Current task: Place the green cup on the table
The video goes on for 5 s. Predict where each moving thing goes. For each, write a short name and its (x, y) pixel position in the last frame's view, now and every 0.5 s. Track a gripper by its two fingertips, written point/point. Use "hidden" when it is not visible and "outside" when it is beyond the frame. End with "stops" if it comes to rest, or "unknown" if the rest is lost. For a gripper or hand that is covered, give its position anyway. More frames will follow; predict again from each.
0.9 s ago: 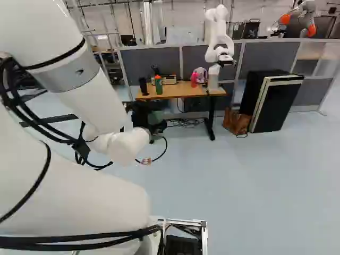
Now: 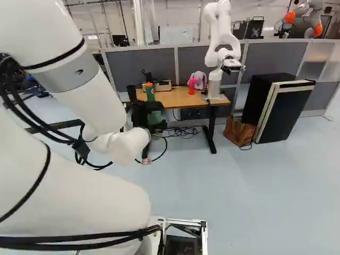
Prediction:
green cup: (155, 115) (154, 115) (154, 114) (155, 108) (157, 105) (159, 98) (161, 94) (163, 93) (165, 95) (166, 97) (167, 98)
left gripper: (147, 123)/(164, 123) (147, 123)/(163, 123) (147, 121)/(163, 121) (148, 115)/(164, 115) (151, 107)/(165, 106) (154, 100)/(167, 99) (156, 96)/(168, 95) (158, 95)/(169, 94) (160, 97)/(171, 96) (161, 98)/(172, 98) (162, 100)/(173, 100)
right gripper: (229, 74)/(243, 73) (238, 84)/(257, 83) (249, 95)/(271, 93) (251, 96)/(273, 95) stops

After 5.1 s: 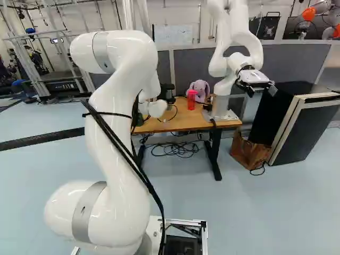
green cup: (167, 98) (167, 103) stops
left gripper: (162, 100)/(173, 100) (162, 104)/(174, 103) (161, 106)/(176, 106) (156, 106)/(179, 105) (155, 107)/(178, 106) (152, 109)/(176, 108) (151, 112)/(176, 111) (150, 113)/(175, 112) (149, 113)/(175, 112) (147, 115)/(175, 114) (144, 118)/(174, 117)

